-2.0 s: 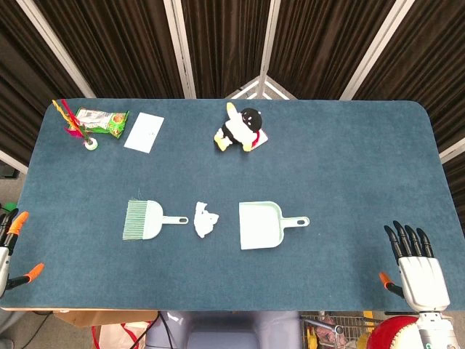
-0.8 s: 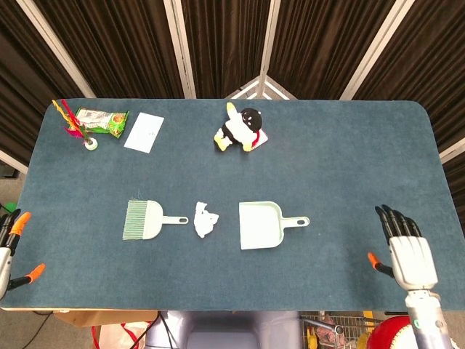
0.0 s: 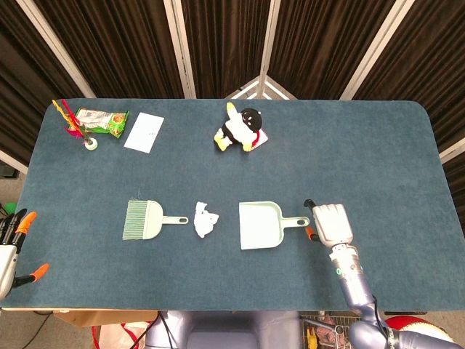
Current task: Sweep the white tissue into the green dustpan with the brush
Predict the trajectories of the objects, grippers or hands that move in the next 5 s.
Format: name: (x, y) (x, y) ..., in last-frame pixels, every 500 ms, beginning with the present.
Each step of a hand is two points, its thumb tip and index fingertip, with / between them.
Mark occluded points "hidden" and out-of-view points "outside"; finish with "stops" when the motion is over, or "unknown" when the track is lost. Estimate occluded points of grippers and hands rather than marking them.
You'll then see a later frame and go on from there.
green dustpan: (265, 225) (265, 225) (265, 225) (266, 224) (265, 222) (267, 224) (268, 224) (276, 220) (278, 219) (279, 217) (281, 216)
left robot hand: (48, 265)/(35, 213) (49, 264)/(37, 212) (49, 265)/(37, 213) (50, 264)/(38, 213) (51, 263)/(37, 212) (55, 248)/(40, 211) (52, 217)/(51, 210) (92, 225)/(91, 194) (108, 228)/(105, 180) (126, 217)/(126, 193) (153, 223)/(154, 205)
right robot hand: (307, 228)/(306, 204) (302, 228)/(300, 207) (298, 231)/(297, 213) (294, 233)/(293, 216) (294, 229)/(292, 215) (296, 230)/(294, 216) (298, 230)/(296, 215) (306, 225)/(303, 209) (308, 224)/(304, 208) (309, 222)/(306, 207) (311, 221)/(308, 205)

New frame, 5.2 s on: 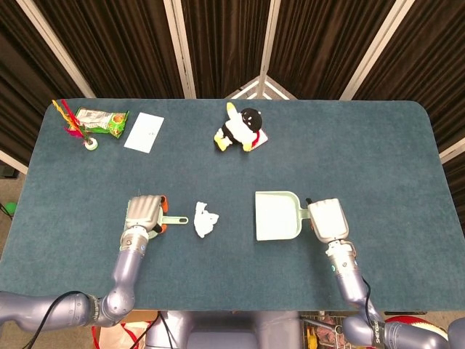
green hand brush: (148, 220) (148, 220) (149, 220) (157, 219) (173, 217) (194, 218) (213, 218) (226, 220) (240, 220) (247, 215) (238, 203)
crumpled white tissue: (205, 220) (205, 220) (205, 220) (205, 220) (205, 220) (205, 220) hidden hidden hidden hidden (250, 220)
green dustpan: (282, 215) (285, 216) (284, 216) (285, 217) (286, 219) (285, 222) (285, 223) (282, 226) stops
left robot hand: (164, 226)/(166, 210) (170, 227)/(171, 213) (172, 226)/(172, 216) (178, 223)/(178, 215) (192, 219)/(192, 211) (213, 216)/(213, 208) (232, 218)/(231, 209) (243, 219)/(242, 210) (257, 219)/(256, 209) (261, 213)/(260, 203) (248, 203)/(247, 193)
right robot hand: (312, 220)/(309, 204) (315, 221)/(312, 205) (314, 221)/(311, 205) (314, 221)/(311, 205) (313, 222)/(310, 206) (310, 225)/(308, 209) (309, 226)/(307, 210) (306, 229)/(304, 213) stops

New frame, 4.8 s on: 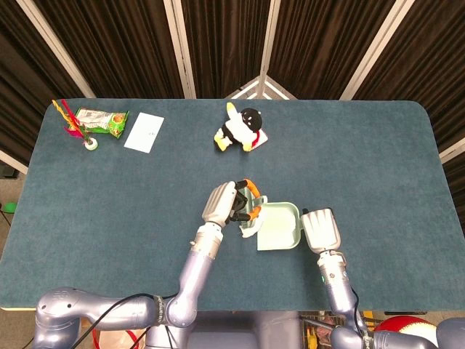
green hand brush: (248, 208) (225, 199) (220, 203) (236, 210) (259, 213) (268, 206) (251, 197) (221, 183) (194, 173) stops
crumpled white tissue: (251, 221) (248, 219) (243, 221) (247, 224) (260, 224) (274, 222) (273, 221) (272, 216) (270, 211) (271, 206) (276, 204)
green dustpan: (282, 225) (278, 228) (271, 229) (273, 231) (275, 232) (277, 232) (279, 230) (278, 225) (275, 221) (275, 216) (279, 213)
left robot hand: (259, 207)/(259, 197) (234, 199)/(233, 189) (226, 203)/(225, 193) (245, 210)/(245, 199) (269, 215)/(269, 204) (275, 211)/(274, 199) (257, 200)/(255, 188) (225, 186)/(222, 174) (197, 174)/(194, 163) stops
right robot hand: (306, 230)/(305, 214) (301, 232)/(300, 215) (293, 232)/(293, 216) (296, 233)/(295, 217) (299, 234)/(297, 217) (301, 235)/(301, 218) (303, 234)/(302, 217) (304, 232)/(303, 214) (305, 231)/(303, 213) (306, 228)/(304, 210) (309, 227)/(308, 208)

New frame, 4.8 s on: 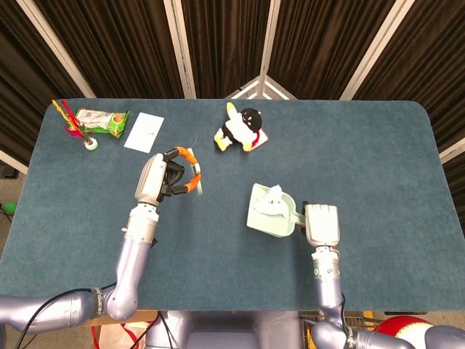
green hand brush: (195, 172) (192, 173) (190, 173) (188, 172) (187, 172) (186, 172) (184, 172) (181, 172) (171, 185) (160, 191) (158, 188)
crumpled white tissue: (272, 203) (281, 205) (288, 209) (290, 211) (292, 212) (295, 213) (292, 219) stops
green dustpan: (275, 212) (284, 214) (290, 217) (292, 219) (293, 220) (295, 219) (293, 225) stops
left robot hand: (199, 174)/(195, 163) (196, 175)/(192, 163) (194, 175)/(191, 164) (192, 175)/(188, 163) (190, 175)/(186, 163) (189, 175)/(185, 163) (187, 174)/(183, 162) (185, 175)/(180, 163) (172, 187)/(168, 173) (158, 209)/(152, 172) (129, 229)/(123, 178)
right robot hand: (305, 227)/(304, 208) (314, 227)/(313, 209) (319, 229)/(319, 210) (319, 232)/(320, 208) (319, 234)/(318, 201) (318, 237)/(316, 197) (318, 238)/(315, 198) (318, 242)/(311, 204) (320, 246)/(312, 207) (323, 250)/(316, 206) (333, 252)/(331, 204)

